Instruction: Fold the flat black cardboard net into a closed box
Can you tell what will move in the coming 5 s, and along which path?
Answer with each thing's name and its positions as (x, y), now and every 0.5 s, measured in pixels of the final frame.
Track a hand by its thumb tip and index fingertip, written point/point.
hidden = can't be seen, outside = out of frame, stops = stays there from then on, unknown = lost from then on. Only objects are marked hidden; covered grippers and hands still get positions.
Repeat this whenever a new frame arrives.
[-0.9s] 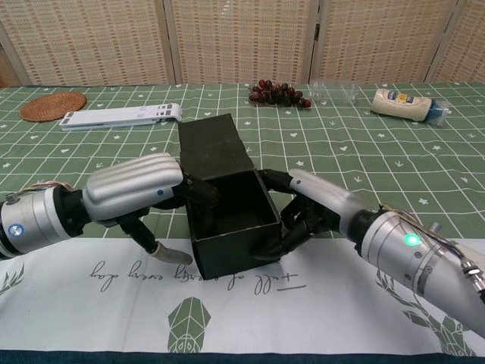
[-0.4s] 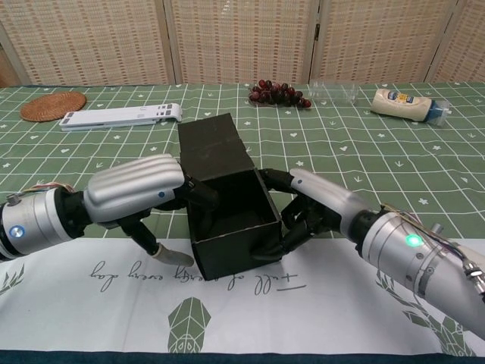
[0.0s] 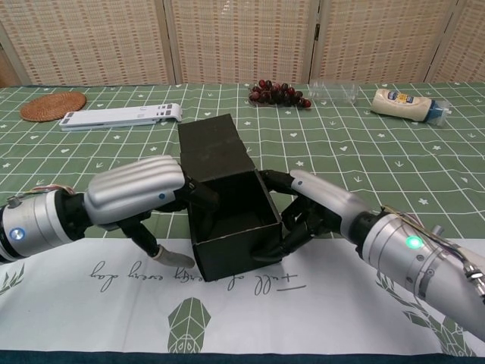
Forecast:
black cardboard box: (228, 204) (239, 186) (253, 171) (231, 173) (224, 177) (222, 177) (222, 177) (222, 177) (222, 177) (224, 167) (234, 154)
left robot hand: (192, 264)/(208, 229) (183, 255)/(215, 205) (173, 229)/(216, 171) (155, 193)/(186, 121) (142, 184)/(166, 116) (130, 202)/(144, 139) (159, 213)/(165, 158) (190, 214)/(189, 162) (202, 214)/(194, 158) (204, 204)/(192, 152) (206, 204)/(197, 142)
right robot hand: (254, 256)/(254, 176) (258, 237)/(264, 162) (267, 217)/(279, 151) (246, 215)/(261, 143) (252, 220)/(259, 148) (297, 121)/(301, 51) (331, 79)/(336, 8) (349, 80)/(352, 12) (352, 97)/(355, 33) (348, 127)/(349, 80) (305, 122)/(301, 76)

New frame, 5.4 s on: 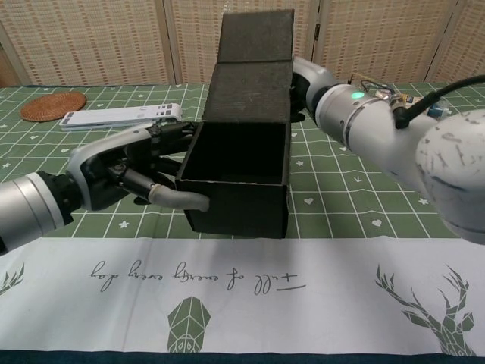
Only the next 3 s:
black cardboard box: (242, 144) (230, 158) (215, 185) (207, 191) (209, 196) (213, 190) (219, 190)
left robot hand: (208, 204)/(202, 133) (205, 217)/(198, 155) (192, 207)/(181, 153) (162, 208)/(165, 150) (134, 187)/(133, 134) (123, 174)/(122, 120) (114, 164)/(114, 105)
right robot hand: (271, 119)/(261, 72) (234, 108)/(222, 53) (188, 149)/(184, 72) (201, 182)/(173, 95) (233, 203)/(180, 123) (241, 200)/(190, 145) (244, 171)/(206, 120)

